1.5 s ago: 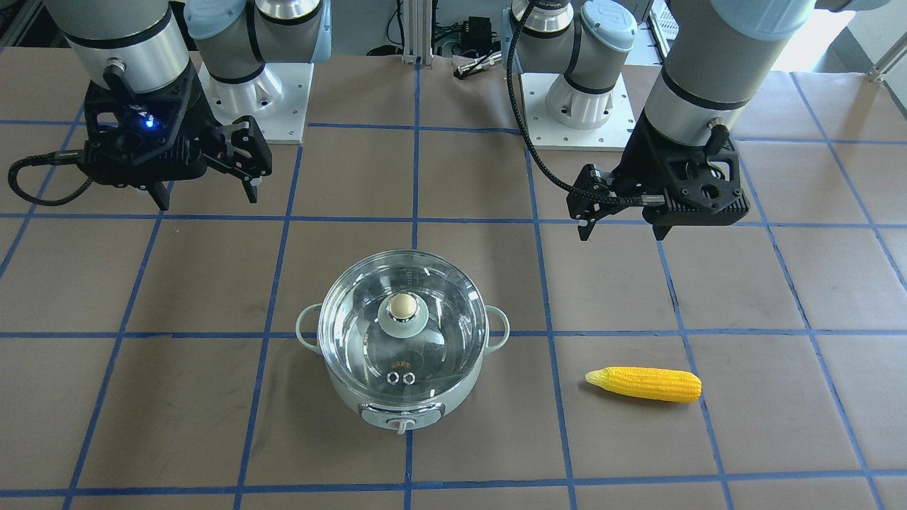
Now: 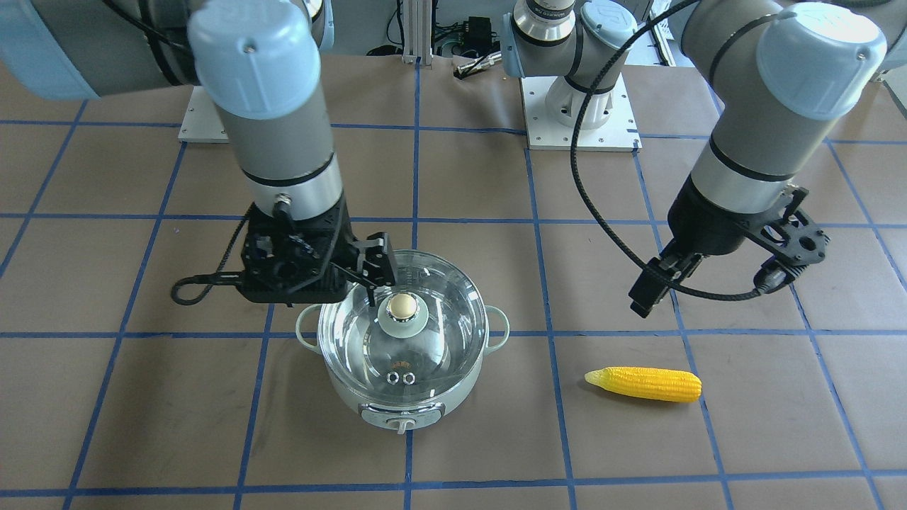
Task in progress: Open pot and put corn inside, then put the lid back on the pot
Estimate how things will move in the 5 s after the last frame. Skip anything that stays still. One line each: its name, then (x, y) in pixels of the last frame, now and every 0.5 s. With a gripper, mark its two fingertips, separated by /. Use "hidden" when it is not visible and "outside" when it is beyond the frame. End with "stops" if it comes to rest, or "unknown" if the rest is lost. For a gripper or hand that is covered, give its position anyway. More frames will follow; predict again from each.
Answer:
glass pot lid with knob: (402, 323) (402, 323) (402, 323) (402, 323) (396, 321) (345, 306) (295, 290) (152, 264) (134, 261) (115, 258) (112, 258)
yellow corn cob: (645, 384) (645, 384) (645, 384) (645, 384) (645, 384) (644, 383) (644, 382) (637, 377) (586, 359) (534, 341) (483, 332)
robot's left gripper: (678, 274)/(637, 311) (683, 299)/(673, 353) (662, 336)/(660, 391) (662, 352)/(661, 406) (659, 355)/(658, 408) (654, 358)/(652, 410) (650, 361)/(647, 405) (658, 368)/(658, 393) (663, 338)/(666, 358) (561, 334)/(559, 354) (442, 322)/(434, 339)
robot's right gripper: (366, 300)/(291, 300) (429, 313)/(362, 310) (438, 314)/(374, 311) (437, 316)/(375, 314) (423, 319)/(390, 318) (424, 317)/(390, 316) (340, 277)/(300, 278) (155, 242)/(108, 244) (132, 241)/(85, 245) stops

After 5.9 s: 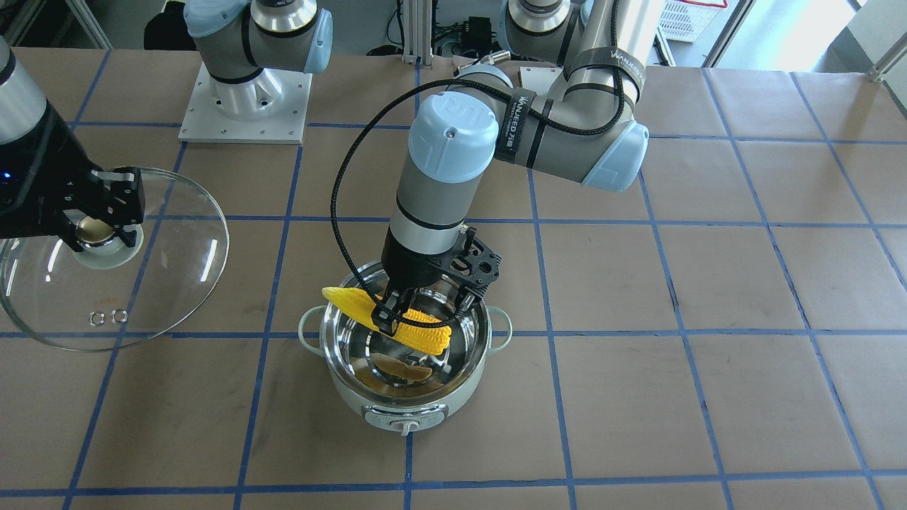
glass pot lid with knob: (112, 258) (113, 258) (114, 259) (130, 268) (188, 287) (298, 313) (363, 320) (407, 319) stops
yellow corn cob: (390, 320) (396, 334) (401, 347) stops
robot's left gripper: (398, 318)/(387, 336) (405, 311)/(385, 344) (418, 304)/(384, 341) (525, 318)/(479, 350) (649, 317)/(588, 334) (709, 251)/(642, 268) (702, 230)/(633, 246) (672, 248)/(604, 257) (658, 248)/(591, 256) stops
robot's right gripper: (130, 242)/(83, 247) (130, 243)/(84, 247) (131, 243)/(84, 247) (135, 247)/(88, 251) (192, 272)/(147, 275) (333, 304)/(293, 305) (410, 314)/(374, 315) (424, 316)/(390, 317) stops

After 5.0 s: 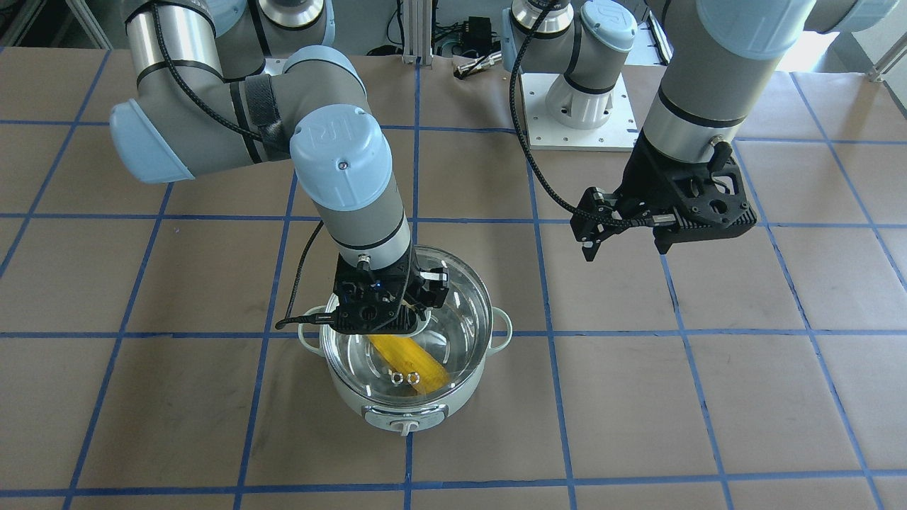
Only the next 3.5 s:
robot's right gripper: (423, 316)/(389, 316) (422, 316)/(389, 316) (428, 313)/(379, 314) (411, 307)/(351, 309) (301, 248)/(223, 251) (266, 210)/(184, 212) stops

